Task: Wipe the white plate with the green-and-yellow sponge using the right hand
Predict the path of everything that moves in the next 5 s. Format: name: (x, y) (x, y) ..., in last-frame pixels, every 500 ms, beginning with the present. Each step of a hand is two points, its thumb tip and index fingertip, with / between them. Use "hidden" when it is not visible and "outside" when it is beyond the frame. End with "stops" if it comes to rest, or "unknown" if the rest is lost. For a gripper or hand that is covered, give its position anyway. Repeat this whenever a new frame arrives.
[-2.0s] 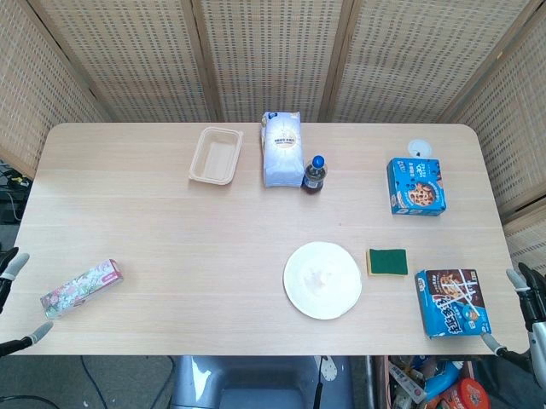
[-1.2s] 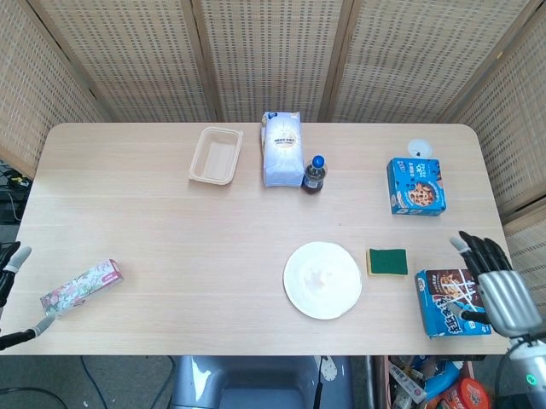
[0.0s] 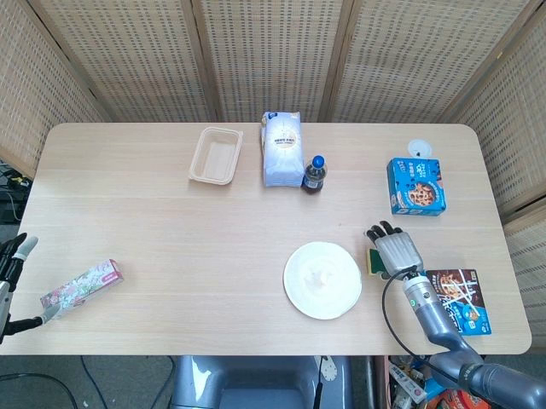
green-and-yellow sponge: (387, 262) (387, 262) (387, 262) (386, 259) (369, 260) (328, 268) (300, 290) (305, 291) (313, 290) (316, 288) (311, 279)
white plate: (322, 280) (322, 280) (322, 280) (322, 280) (322, 280) (322, 280) (322, 280) (322, 280) (329, 280) stops
left robot hand: (59, 306)/(36, 238) (59, 306)/(35, 237) (60, 305)/(38, 237) (60, 305)/(39, 237) (61, 304)/(40, 237) (63, 302)/(43, 235) (62, 300)/(43, 231) (61, 299)/(41, 231) (63, 300)/(43, 232) stops
right robot hand: (381, 273)/(365, 233) (378, 273)/(363, 239) (378, 273)/(363, 244) (377, 272)/(364, 243) (358, 274)/(347, 247) (317, 281)/(308, 258) (293, 304)/(279, 281) (299, 303)/(287, 282) (304, 303)/(292, 281) (307, 302)/(297, 281) (299, 289)/(293, 268)

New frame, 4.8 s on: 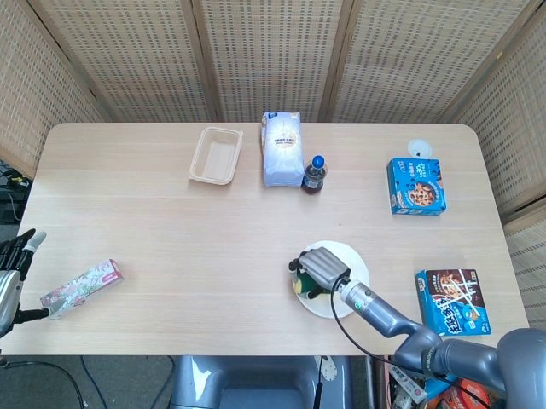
green-and-yellow sponge: (311, 284) (310, 271) (315, 278) (320, 284) (319, 282) (316, 271) (325, 280) (327, 274) (329, 244) (353, 224) (349, 224)
white plate: (331, 279) (330, 279) (334, 279) (338, 280) (339, 281) (337, 281) (341, 281) stops
right robot hand: (301, 296)/(293, 274) (296, 279)/(293, 259) (301, 286)/(298, 267) (305, 291)/(302, 273) (304, 288)/(302, 270) (301, 278)/(300, 259) (308, 286)/(306, 268) (311, 281)/(310, 263) (315, 251)/(314, 233) (341, 233)/(335, 213) (342, 231)/(330, 199)

